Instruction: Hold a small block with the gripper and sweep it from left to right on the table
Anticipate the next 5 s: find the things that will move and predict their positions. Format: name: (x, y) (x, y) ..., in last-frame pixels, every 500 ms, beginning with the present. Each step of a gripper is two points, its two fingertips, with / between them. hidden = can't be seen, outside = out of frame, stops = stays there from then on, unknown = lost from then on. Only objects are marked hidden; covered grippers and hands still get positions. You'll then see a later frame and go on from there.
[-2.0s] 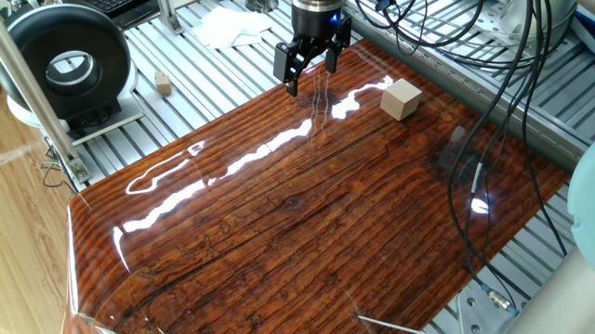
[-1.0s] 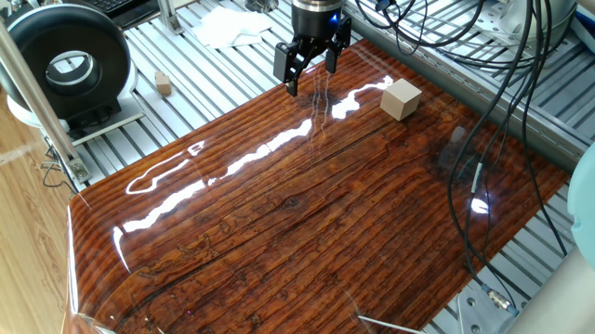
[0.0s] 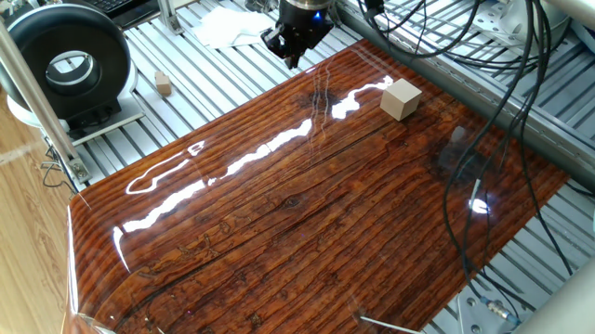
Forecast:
gripper: (290, 65)/(290, 65) (300, 83)/(301, 82) (310, 91)/(311, 91) (312, 94)/(312, 94) (319, 99)/(319, 98) (322, 99)/(322, 99) (320, 103)/(321, 103) (309, 103)/(309, 103) (313, 104)/(314, 104) (325, 102)/(325, 102) (361, 83)/(361, 83)

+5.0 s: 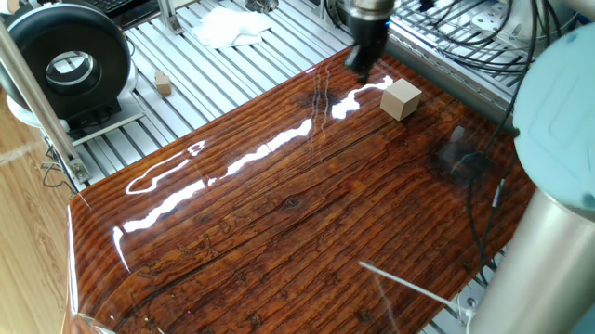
gripper: (360, 83)/(360, 83) (381, 74)/(381, 74) (385, 75)/(385, 75) (388, 81)/(393, 76) (390, 90)/(404, 78) (390, 86)/(408, 71) (385, 85)/(406, 68) (382, 90)/(404, 73) (382, 95)/(404, 78) (383, 100)/(406, 84) (387, 101)/(404, 88)

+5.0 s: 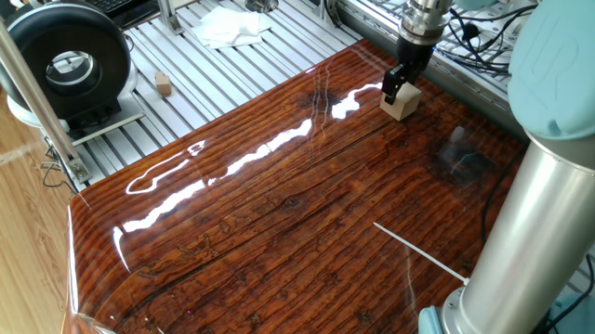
gripper: (387, 101)/(404, 89) (388, 101)/(404, 89) (390, 101)/(404, 91) (392, 101)/(402, 94) (393, 101)/(401, 95) (392, 101)/(400, 95) (392, 100)/(399, 95) (393, 100)/(398, 97) (393, 100)/(396, 98) stops

